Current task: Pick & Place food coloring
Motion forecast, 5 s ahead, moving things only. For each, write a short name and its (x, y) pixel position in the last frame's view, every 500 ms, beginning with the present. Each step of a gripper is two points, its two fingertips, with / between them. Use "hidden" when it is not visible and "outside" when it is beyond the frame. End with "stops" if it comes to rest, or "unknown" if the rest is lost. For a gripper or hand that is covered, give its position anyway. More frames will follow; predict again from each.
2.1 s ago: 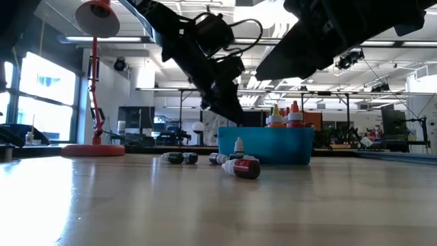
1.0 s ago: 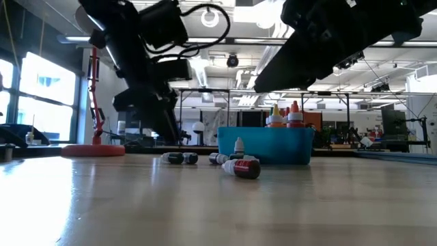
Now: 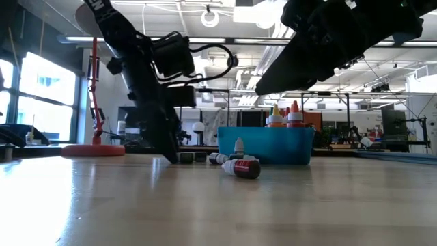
small green dropper bottle: (181, 158) (209, 137) (238, 116) (255, 104) hidden hidden hidden hidden hidden hidden hidden
small dark dropper bottle: (195, 156) (195, 156) (195, 156) (195, 156) (195, 156) (198, 156) (205, 156) (211, 156) (212, 156) (214, 155) (212, 150)
blue plastic tub: (266, 146) (273, 146) (281, 146) (286, 146) stops
robot's left gripper: (176, 166)/(173, 167) (185, 160)/(185, 161) (234, 110)/(234, 110) (253, 115)/(255, 116) (226, 105)/(230, 108) (190, 150)/(191, 154) (198, 145)/(199, 149) (208, 146)/(212, 148) (202, 153)/(206, 155) (202, 157)/(203, 158) (203, 152)/(204, 152)
robot's right gripper: (257, 85)/(256, 89) (257, 85)/(256, 89) (257, 85)/(256, 89) (259, 88)/(260, 91) (293, 62)/(294, 68) stops

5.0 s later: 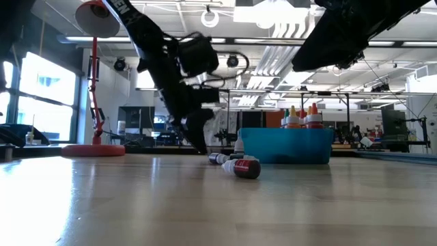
small dark dropper bottle: (212, 150) (252, 107) hidden hidden hidden hidden hidden hidden hidden hidden hidden
small red-label dropper bottle: (242, 168) (242, 168) (242, 168) (242, 168) (242, 168) (242, 168) (256, 169) (266, 170) stops
robot's left gripper: (203, 152)/(204, 152) (246, 94)/(247, 94) (253, 113)/(257, 115) (205, 54)/(207, 55) (166, 59)/(166, 61) (145, 101)/(145, 106) stops
robot's right gripper: (293, 63)/(293, 68) (292, 60)/(292, 66) (293, 59)/(293, 66) (291, 58)/(290, 64) (248, 70)/(247, 79) (226, 119)/(234, 123) (221, 178)/(232, 175) (243, 108)/(245, 112) (270, 144)/(262, 141) (287, 168)/(279, 166) (287, 177)/(279, 174)

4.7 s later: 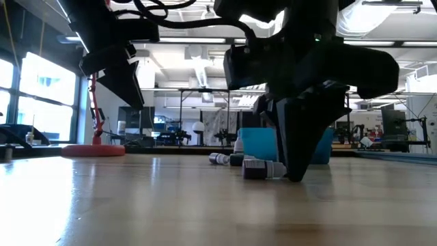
small red-label dropper bottle: (266, 169) (261, 169) (259, 169) (259, 158) (260, 115) hidden hidden hidden hidden hidden hidden
small purple dropper bottle: (219, 159) (219, 159) (219, 159) (219, 159) (219, 159) (219, 159) (219, 159) (219, 159) (218, 159) (213, 159) (222, 137)
robot's left gripper: (143, 103)/(142, 108) (144, 103)/(143, 108) (144, 103)/(143, 108) (144, 103)/(143, 108) (146, 101)/(145, 106) (150, 100)/(151, 104) (149, 103)/(151, 106) (205, 110)/(199, 113) (225, 143)/(220, 148) (221, 164)/(215, 169) (216, 162)/(214, 163)
robot's right gripper: (290, 182)/(281, 178) (280, 173)/(273, 169) (266, 172)/(257, 170) (272, 183)/(268, 181) (263, 109)/(261, 108) (267, 122)/(267, 120) (264, 111)/(262, 106) (272, 31)/(271, 32) (278, 22)/(276, 26) outside outside

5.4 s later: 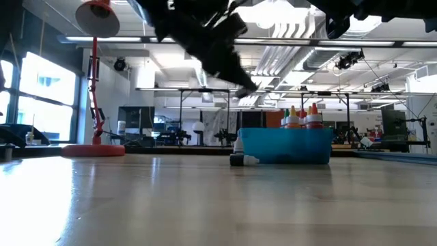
small white-capped dropper bottle: (239, 150) (239, 150) (239, 150) (239, 150) (238, 150) (238, 150) (236, 149) (234, 150) (250, 130) (256, 116) (258, 109)
robot's left gripper: (252, 95)/(252, 95) (261, 126)/(262, 128) (242, 100)/(239, 101) (188, 93)/(182, 87) (232, 128)/(233, 128) (235, 137)/(240, 138) (234, 140)/(240, 142) (233, 151)/(239, 152) (248, 134)/(250, 133) (262, 101)/(266, 102) (254, 113)/(258, 114)
robot's right gripper: outside outside outside outside/(305, 2) (295, 22)/(294, 27) (296, 13)/(293, 19) (296, 13)/(293, 19) (295, 14)/(293, 20) stops

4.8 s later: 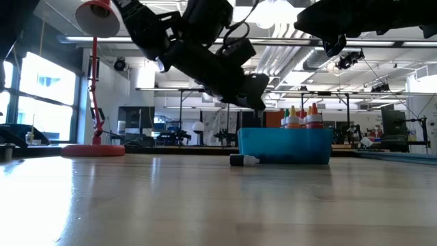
small black dropper bottle: (244, 160) (244, 160) (244, 160) (244, 160) (244, 160) (244, 160) (244, 160) (244, 160) (244, 160) (212, 159) (191, 159)
robot's left gripper: (259, 105)/(263, 106) (251, 123)/(256, 123) (255, 130)/(259, 129) (260, 127)/(266, 127) (225, 107)/(228, 106) (190, 42)/(192, 41) (162, 24)/(163, 25) (159, 24)/(160, 25) stops
robot's right gripper: (296, 18)/(294, 23) (296, 18)/(294, 23) (296, 18)/(294, 23) (296, 18)/(294, 23) (294, 34)/(292, 39) (254, 83)/(253, 88) (226, 127)/(230, 127) (251, 159)/(255, 157) (248, 161)/(251, 159) (251, 162)/(251, 162) (218, 125)/(219, 126)

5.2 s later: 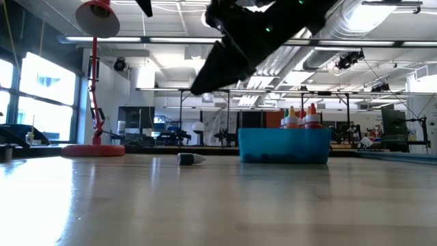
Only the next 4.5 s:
small black dropper bottle: (191, 159) (191, 159) (190, 159) (232, 119) (257, 96) hidden hidden hidden hidden hidden
robot's left gripper: (153, 18)/(153, 19) (147, 10)/(148, 9) (147, 10)/(148, 9) (147, 10)/(148, 9) (147, 10)/(148, 9) (144, 7)/(145, 6) (105, 41)/(106, 38) (107, 71)/(101, 67) (99, 85)/(92, 82) (99, 86)/(92, 84)
robot's right gripper: (195, 94)/(197, 95) (185, 138)/(186, 136) (190, 168)/(190, 165) (202, 101)/(204, 99) (254, 118)/(257, 117) (247, 83)/(250, 83) (296, 14)/(294, 19) (338, 30)/(330, 36) (341, 77)/(336, 81) (342, 76)/(336, 80)

